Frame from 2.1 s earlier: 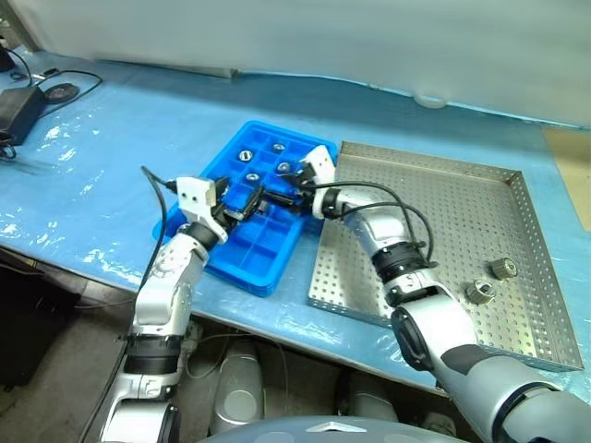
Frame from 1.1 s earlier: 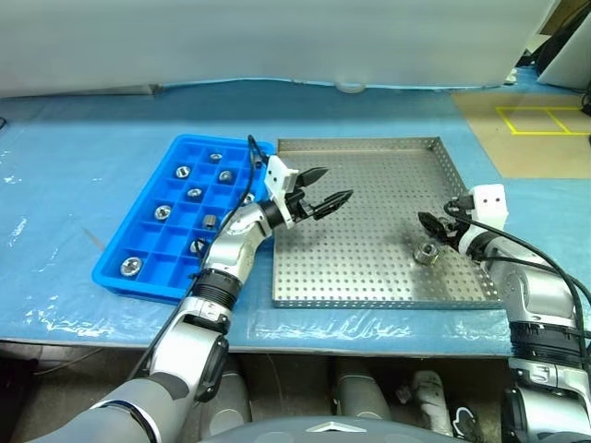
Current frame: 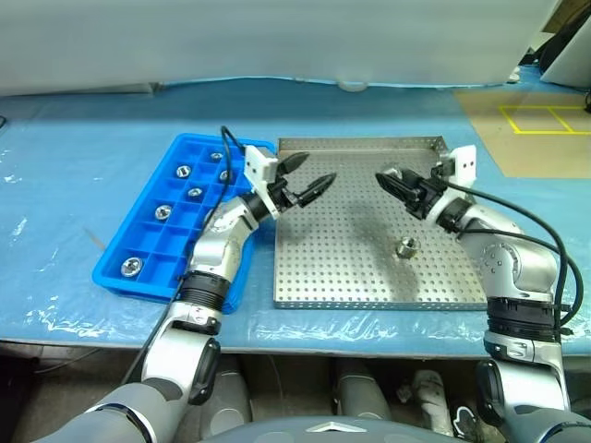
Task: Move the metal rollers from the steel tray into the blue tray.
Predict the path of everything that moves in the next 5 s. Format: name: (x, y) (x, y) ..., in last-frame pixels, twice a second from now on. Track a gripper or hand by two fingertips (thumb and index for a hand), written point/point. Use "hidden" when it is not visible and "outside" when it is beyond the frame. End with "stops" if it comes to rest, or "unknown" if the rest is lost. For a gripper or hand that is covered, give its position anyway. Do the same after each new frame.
metal roller: (392, 175) (300, 187) (264, 220) (244, 235) (225, 245) (224, 247) (221, 245) (227, 244) (227, 253) (212, 264) (190, 276)
metal roller: (406, 247) (424, 262) hidden (466, 283) (464, 283) (461, 282) (458, 279) (457, 279) hidden hidden (400, 246)
metal roller: hidden (223, 236) (248, 228) (255, 227) (255, 226) (257, 210) (260, 186) (446, 259) (497, 314) (479, 299) (452, 282)
metal roller: hidden (269, 195) (295, 193) hidden (303, 193) (302, 193) (300, 192) (299, 192) (294, 192) (275, 194) (251, 198)
metal roller: (210, 221) (231, 215) (257, 209) (272, 182) (283, 149) hidden hidden hidden (253, 204) (239, 209) (215, 217)
left gripper: (309, 153)/(336, 174) (241, 128)/(275, 143) (200, 150)/(240, 158) (181, 148)/(221, 153) (159, 140)/(199, 143) (156, 140)/(196, 142) (160, 143)/(200, 146) (162, 138)/(203, 144) (205, 138)/(241, 151) (269, 151)/(297, 172) (329, 170)/(351, 198)
right gripper: (375, 174)/(390, 168) (289, 194)/(299, 179) (252, 232)/(260, 212) (236, 249)/(241, 227) (215, 258)/(221, 235) (214, 261)/(221, 238) (211, 259)/(218, 237) (215, 256)/(222, 227) (261, 219)/(276, 193) (325, 204)/(347, 190) (382, 224)/(409, 215)
hand on the right: outside outside (384, 132)/(368, 128) (302, 168)/(288, 161) (284, 168)/(275, 159) (273, 195)/(262, 186) (263, 187)/(257, 177) (449, 264)/(440, 247) outside outside outside

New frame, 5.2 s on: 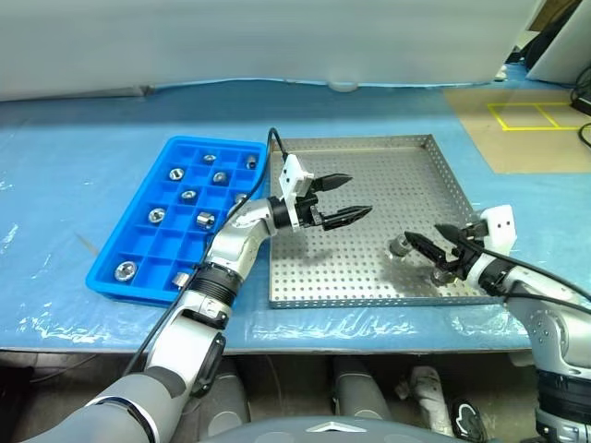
metal roller: (182, 281) (186, 279) (193, 277) (209, 267) (235, 257) (266, 247) (268, 245) (262, 245) (247, 249) (223, 261) (200, 273)
metal roller: (400, 246) (361, 226) (317, 201) (264, 198) (236, 212) (226, 212) (252, 205) (256, 206) (238, 211) (211, 223) (184, 235)
metal roller: (441, 275) (394, 244) (338, 207) (284, 196) hidden hidden (260, 192) hidden hidden hidden hidden
metal roller: (241, 199) (245, 198) (253, 197) hidden hidden (352, 198) hidden hidden hidden hidden hidden
metal roller: (205, 220) (209, 219) (217, 217) (230, 212) hidden hidden hidden hidden (278, 202) (251, 208) (224, 214)
left gripper: (353, 177)/(372, 208) (318, 166)/(340, 193) (274, 151)/(300, 171) (221, 149)/(253, 165) (169, 180)/(211, 190) (156, 190)/(202, 198) (182, 187)/(223, 200) (216, 183)/(253, 199) (257, 172)/(289, 191) (286, 172)/(314, 193) (314, 171)/(340, 195)
right gripper: (404, 233)/(434, 225) (358, 226)/(381, 217) (310, 204)/(324, 192) (253, 206)/(261, 191) (219, 221)/(227, 206) (206, 220)/(217, 205) (234, 204)/(244, 190) (255, 192)/(267, 176) (293, 180)/(309, 166) (330, 183)/(351, 170) (367, 185)/(392, 173)

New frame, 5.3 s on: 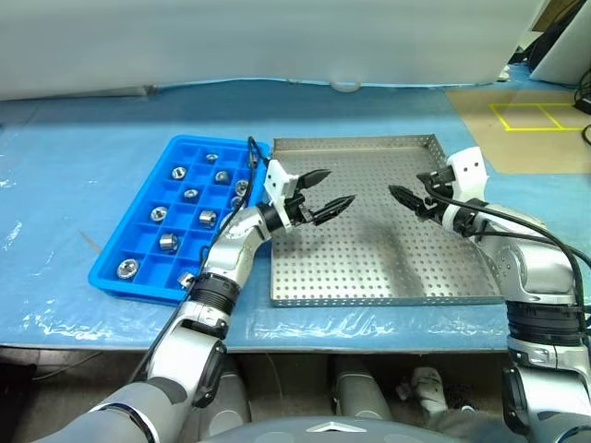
metal roller: (243, 187) (247, 187) hidden (235, 187) hidden hidden hidden (383, 220) stops
metal roller: (237, 202) (242, 201) hidden hidden hidden hidden hidden (247, 197) (249, 196) (252, 198) (253, 198)
left gripper: (331, 171)/(356, 196) (320, 175)/(345, 200) (324, 174)/(349, 200) (325, 174)/(349, 201) (326, 175)/(350, 202) (327, 177)/(352, 204) (328, 179)/(353, 207) (332, 184)/(357, 211) (333, 186)/(357, 212) (334, 186)/(358, 215) (329, 189)/(352, 219)
right gripper: (389, 186)/(416, 175) (372, 194)/(397, 182) (370, 193)/(395, 180) (372, 193)/(397, 181) (372, 192)/(398, 180) (377, 196)/(403, 184) (382, 204)/(408, 192) (374, 212)/(400, 199) (373, 214)/(398, 202) (376, 216)/(400, 205) (366, 217)/(389, 207)
hand on the right: outside (252, 178)/(236, 170) (242, 197)/(223, 187) (240, 189)/(225, 179) outside outside outside outside outside outside outside
hand on the left: outside outside outside outside outside outside (290, 99)/(283, 91) (254, 170)/(247, 176) (265, 147)/(256, 151) (297, 88)/(283, 84) outside

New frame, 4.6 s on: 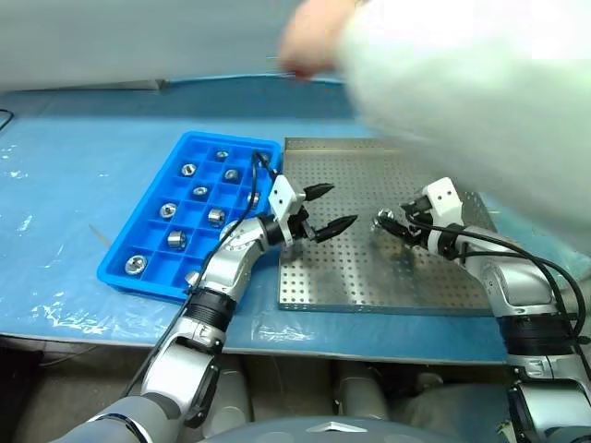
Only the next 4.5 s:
metal roller: (193, 279) (193, 279) hidden hidden (257, 253) (268, 249) (253, 252) (236, 258) hidden hidden
metal roller: (176, 239) (176, 239) (178, 237) (211, 224) (250, 212) (263, 209) (253, 210) hidden (186, 232) (184, 232)
metal roller: (383, 220) (380, 220) (347, 184) (293, 203) (267, 226) (288, 227) (294, 227) (278, 236) (247, 246) hidden
metal roller: (253, 198) (253, 198) hidden hidden (329, 196) (351, 198) hidden (303, 194) hidden hidden
metal roller: (216, 217) (216, 217) hidden hidden (276, 202) hidden (285, 202) (266, 203) (231, 210) (224, 212)
left gripper: (334, 186)/(358, 216) (326, 190)/(349, 220) (295, 169)/(323, 194) (220, 184)/(256, 203) (177, 199)/(217, 215) (205, 199)/(241, 218) (238, 196)/(269, 218) (265, 191)/(292, 215) (297, 187)/(319, 214) (302, 193)/(325, 221)
right gripper: (377, 217)/(401, 206) (362, 218)/(384, 208) (326, 186)/(343, 176) (274, 210)/(280, 198) (249, 238)/(249, 223) (271, 241)/(272, 224) (289, 234)/(292, 216) (302, 230)/(312, 203) (332, 217)/(353, 197) (338, 212)/(361, 193)

